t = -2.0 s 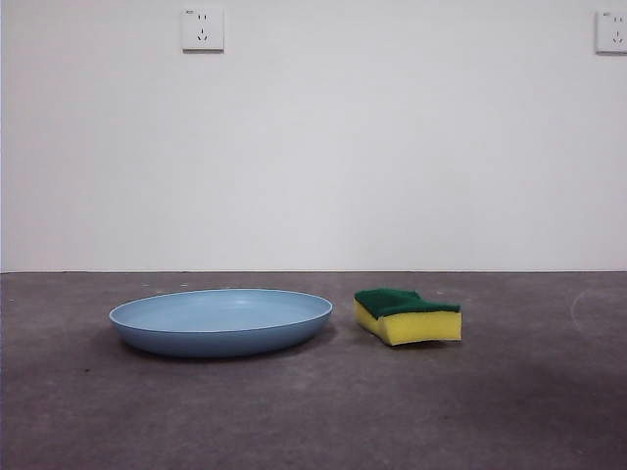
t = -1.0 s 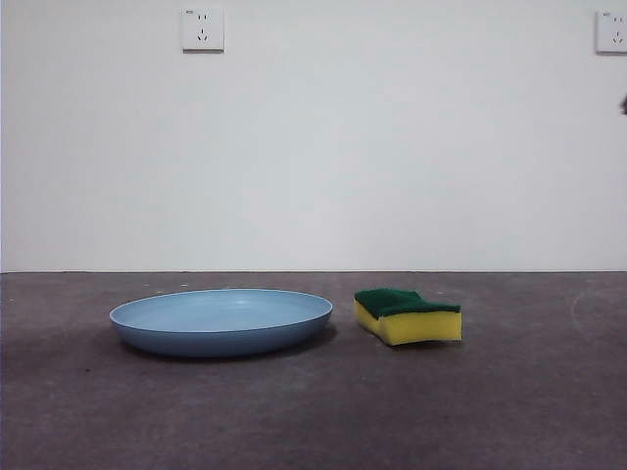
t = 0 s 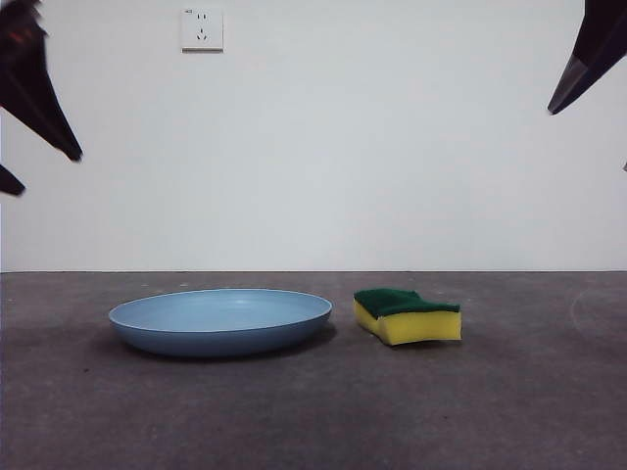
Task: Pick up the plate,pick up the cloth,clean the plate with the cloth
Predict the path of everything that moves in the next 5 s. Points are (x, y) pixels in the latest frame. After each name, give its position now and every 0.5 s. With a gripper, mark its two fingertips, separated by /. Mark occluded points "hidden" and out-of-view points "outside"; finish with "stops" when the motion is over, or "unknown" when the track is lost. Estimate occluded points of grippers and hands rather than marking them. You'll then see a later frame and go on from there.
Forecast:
blue plate: (221, 322) (221, 322) (221, 322) (221, 322) (224, 324) (211, 234) (154, 84) (135, 73) (149, 219) (301, 245) (307, 237)
yellow and green sponge: (407, 316) (407, 316) (407, 316) (407, 316) (407, 316) (407, 316) (407, 316) (405, 320) (388, 237) (287, 191) (327, 262)
left gripper: (22, 192)/(78, 158) (74, 254)/(128, 229) (103, 319)/(157, 301) (117, 322)/(158, 312) (131, 326)/(147, 326) (121, 215)/(135, 217) (59, 63)/(72, 62) (28, 46)/(41, 45) (64, 180)/(76, 180) (203, 210)/(216, 211) (209, 204)/(222, 204)
right gripper: (551, 112)/(625, 168) (551, 112)/(625, 168) (551, 112)/(625, 168) (550, 112)/(624, 168) (548, 109)/(621, 165) (472, 99)/(531, 136) (388, 216)/(446, 227) (399, 311)/(427, 312) (398, 231)/(409, 232) (290, 184)/(300, 185) (334, 247)/(349, 249)

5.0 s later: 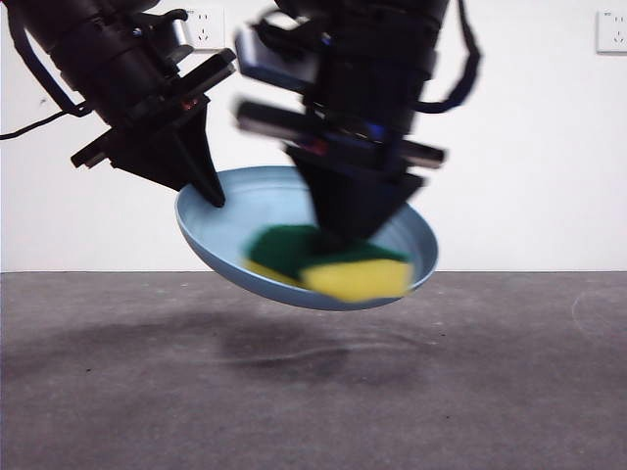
blue plate: (307, 238) (318, 222) (330, 215) (338, 204) (271, 230) (222, 290) (214, 319) stops
yellow and green sponge: (328, 264) (305, 201) (383, 211) (346, 196) (358, 200) (448, 109) (451, 114) (422, 288) (422, 317) stops
left gripper: (209, 205)/(221, 205) (216, 201)/(228, 200) (227, 194)/(239, 192) (232, 189)/(243, 187) (177, 202)/(190, 203) (134, 272)/(146, 274) (130, 258)/(167, 252) (127, 118)/(185, 93) (110, 85)/(164, 58) (114, 80)/(138, 71) outside
right gripper: (335, 250)/(350, 251) (316, 195)/(327, 197) (384, 209)/(396, 210) (344, 196)/(355, 198) (359, 196)/(371, 197) (449, 101)/(460, 102) (453, 107)/(464, 108) (417, 283)/(436, 283) (406, 293)/(463, 288) (451, 169)/(467, 169) outside

